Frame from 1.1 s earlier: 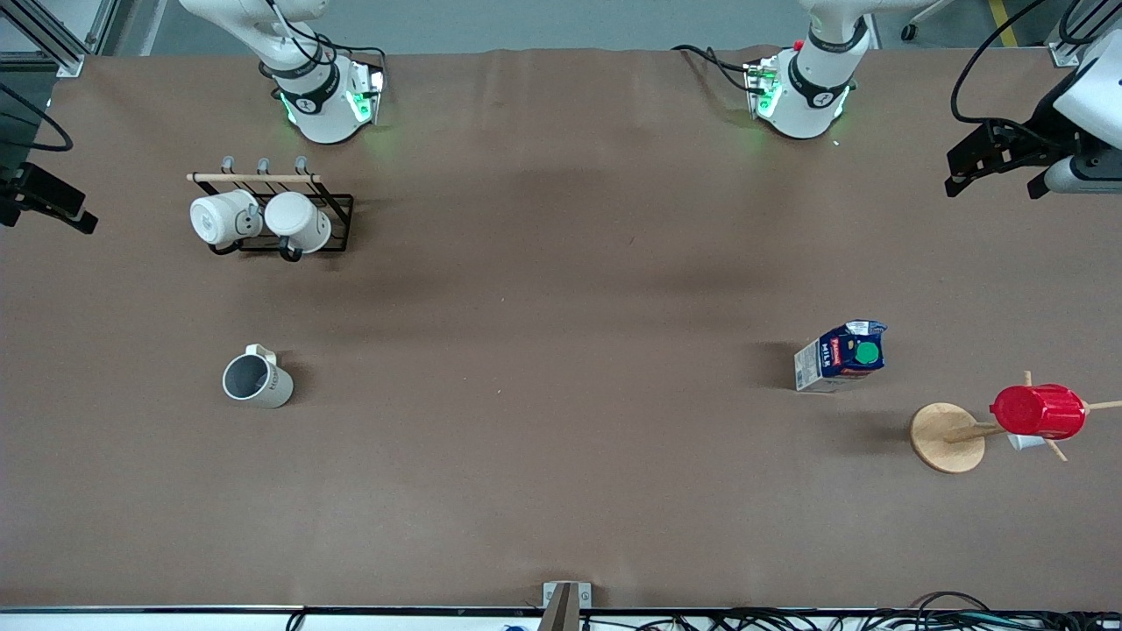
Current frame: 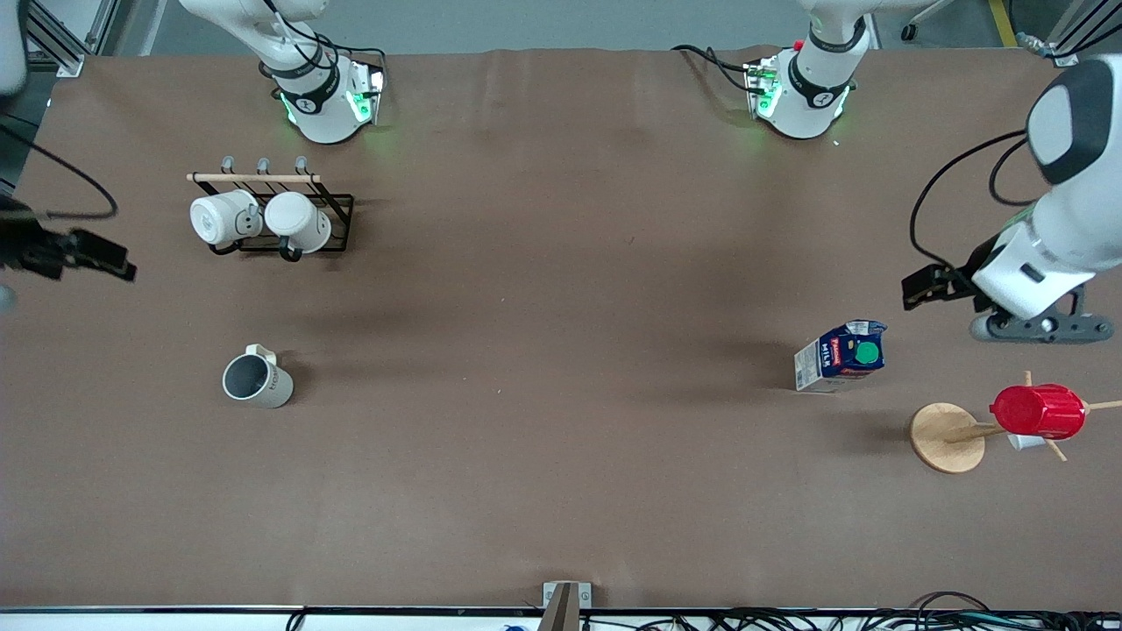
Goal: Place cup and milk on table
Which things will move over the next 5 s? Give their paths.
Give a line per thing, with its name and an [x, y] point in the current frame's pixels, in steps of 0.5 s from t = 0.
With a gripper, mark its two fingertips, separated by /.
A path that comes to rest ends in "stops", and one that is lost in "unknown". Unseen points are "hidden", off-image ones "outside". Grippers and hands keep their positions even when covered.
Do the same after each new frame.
grey mug: [256, 377] [256, 377] [256, 377] [257, 377] [284, 371] [366, 355] [482, 345] [537, 344] [550, 343] stops
blue and white milk carton: [840, 358] [840, 358] [840, 358] [840, 358] [847, 363] [848, 364] [834, 355] [793, 343] [733, 335] [669, 333] [635, 335]
robot's left gripper: [909, 306]/[974, 307] [868, 344]/[926, 347] [843, 346]/[896, 350] [845, 347]/[878, 349] [854, 351]/[877, 353] [864, 348]/[889, 351] [845, 338]/[871, 342] [811, 329]/[836, 332] [729, 317]/[752, 316] [669, 322]/[691, 318] [610, 325]/[631, 322]
robot's right gripper: [63, 272]/[131, 274] [148, 372]/[204, 363] [202, 389]/[251, 375] [228, 385]/[255, 377] [242, 382]/[244, 382] [345, 359]/[347, 359] [472, 331]/[474, 332] [520, 342]/[522, 342] [527, 337]/[536, 340] [499, 330]/[541, 344] [311, 322]/[365, 351]

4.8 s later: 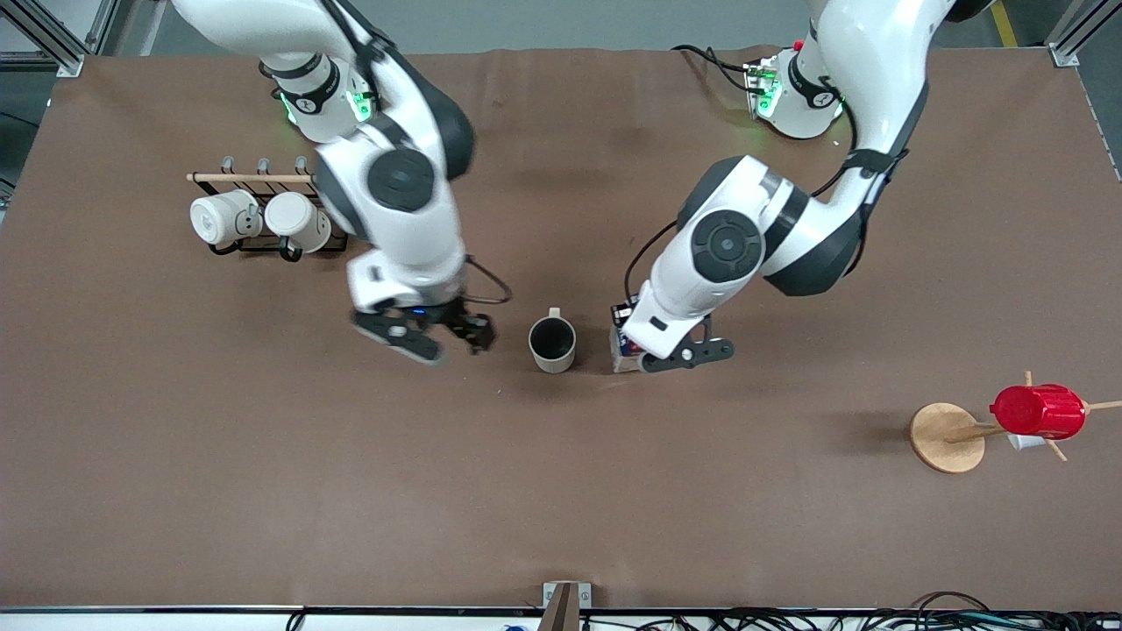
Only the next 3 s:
blue and white milk carton: [635, 335] hidden hidden [596, 326] stops
robot's left gripper: [633, 326]/[655, 322] [592, 320]/[613, 317] [579, 322]/[614, 318] [625, 353]/[682, 342] [867, 345]/[942, 335] [922, 275]/[1000, 275] [913, 213]/[989, 214]
robot's right gripper: [426, 325]/[476, 348] [194, 304]/[253, 332] [60, 247]/[129, 266] [40, 243]/[108, 256] stops

